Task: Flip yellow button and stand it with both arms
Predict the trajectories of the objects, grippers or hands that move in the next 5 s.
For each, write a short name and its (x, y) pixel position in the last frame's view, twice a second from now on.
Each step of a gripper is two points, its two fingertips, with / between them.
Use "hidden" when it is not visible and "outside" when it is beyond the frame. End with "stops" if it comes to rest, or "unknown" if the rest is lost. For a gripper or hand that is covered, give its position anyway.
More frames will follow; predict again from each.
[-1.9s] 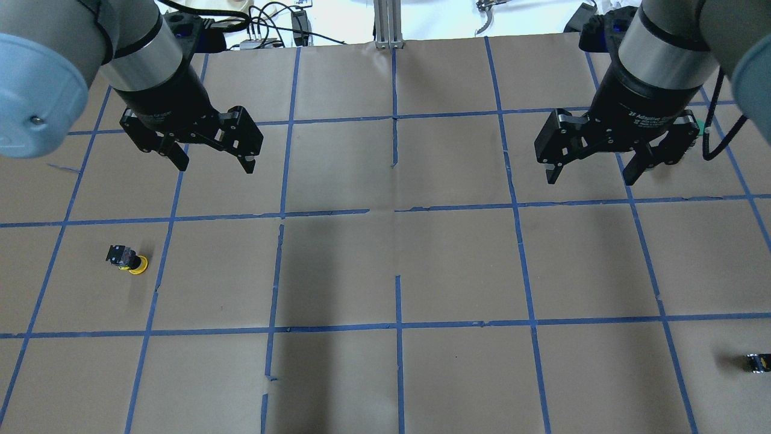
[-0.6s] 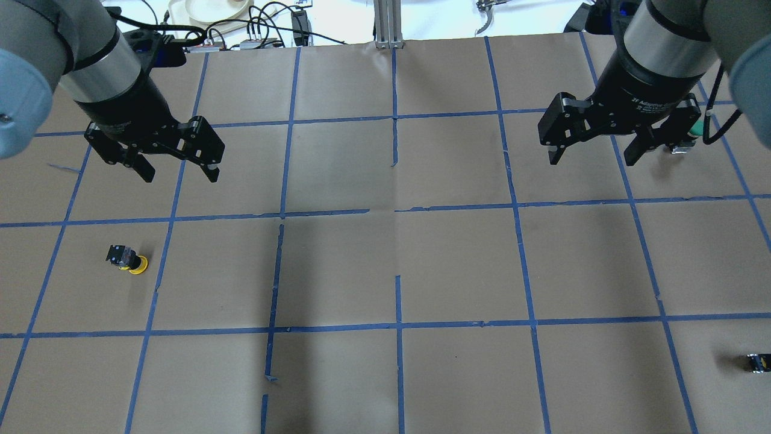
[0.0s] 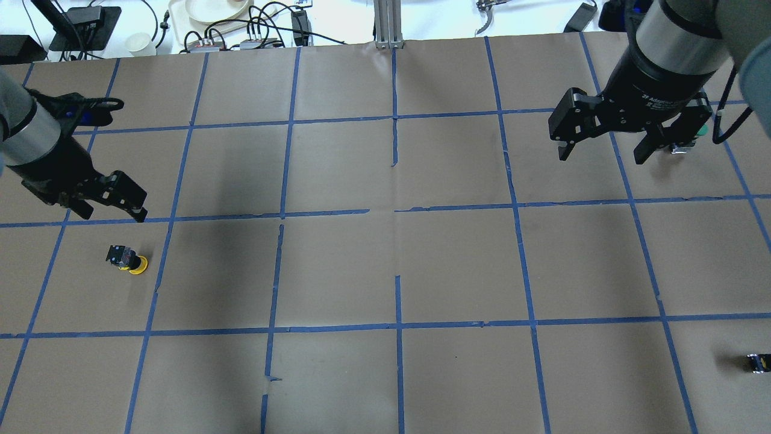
yellow push button: (128, 259) (128, 259) (128, 259) (128, 259) (128, 259) (131, 257) (180, 262) (227, 259) (315, 204) (359, 173) (381, 157)
robot's left gripper: (93, 214)/(143, 216) (71, 253)/(114, 260) (89, 253)/(129, 260) (103, 247)/(142, 254) (111, 247)/(141, 253) (119, 243)/(133, 246) (153, 249)/(165, 250) (225, 245)/(231, 242) (294, 199)/(297, 194) (342, 170)/(342, 161) (361, 155)/(359, 146)
robot's right gripper: (562, 152)/(631, 156) (563, 154)/(631, 158) (564, 151)/(633, 160) (548, 138)/(612, 164) (521, 128)/(574, 170) (489, 117)/(529, 171) (471, 104)/(499, 163) (487, 75)/(504, 138) (475, 86)/(489, 148) (446, 106)/(462, 167) (438, 108)/(452, 169)

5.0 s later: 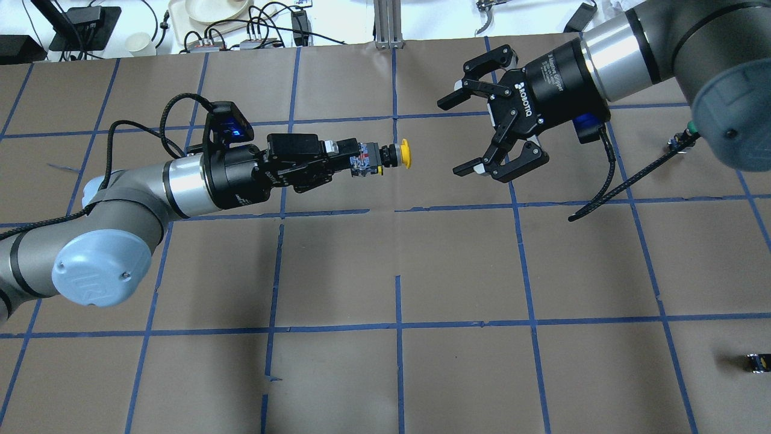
yellow push button: (381, 157) (392, 151) (402, 145) (406, 145) (407, 146) (407, 146) (418, 136) (464, 128) (505, 161) (591, 181) (658, 201)
robot's left gripper: (360, 156)/(358, 146) (375, 146)/(371, 136) (385, 143)/(381, 132) (388, 146)/(383, 135) (388, 146)/(384, 136) (388, 146)/(384, 135) (381, 150)/(367, 121) (371, 155)/(377, 130) (301, 186)/(337, 174) (209, 185)/(264, 182) (202, 167)/(264, 168)
robot's right gripper: (438, 108)/(452, 169) (418, 117)/(433, 179) (406, 118)/(422, 181) (415, 115)/(431, 176) (415, 126)/(427, 174) (415, 136)/(421, 164) (424, 128)/(430, 156) (472, 117)/(479, 144) (531, 155)/(549, 174) (592, 164)/(614, 175) (654, 184)/(677, 188)

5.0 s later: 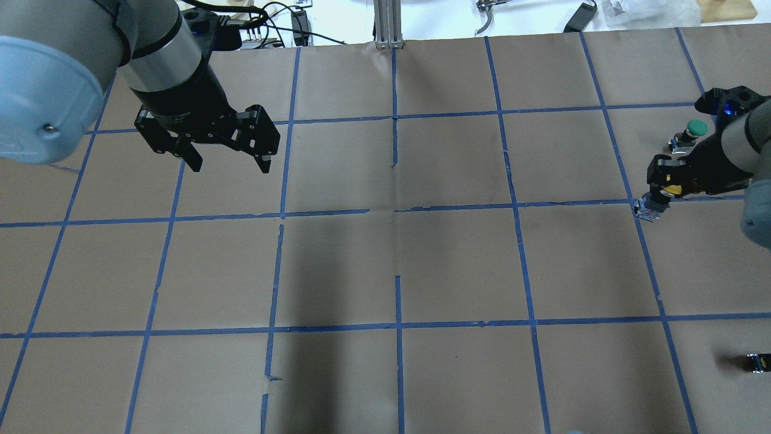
yellow push button: (657, 200) (716, 213) (722, 218) (721, 221) (721, 225) stops
robot's right gripper: (653, 183)/(675, 187) (714, 196)/(737, 196) (722, 202)/(745, 199) (711, 202)/(733, 200) (712, 205)/(734, 204) (718, 214)/(740, 213) (715, 210)/(767, 207) (718, 192)/outside (679, 144)/(738, 149) (588, 137)/(655, 145) (551, 157)/(618, 162)

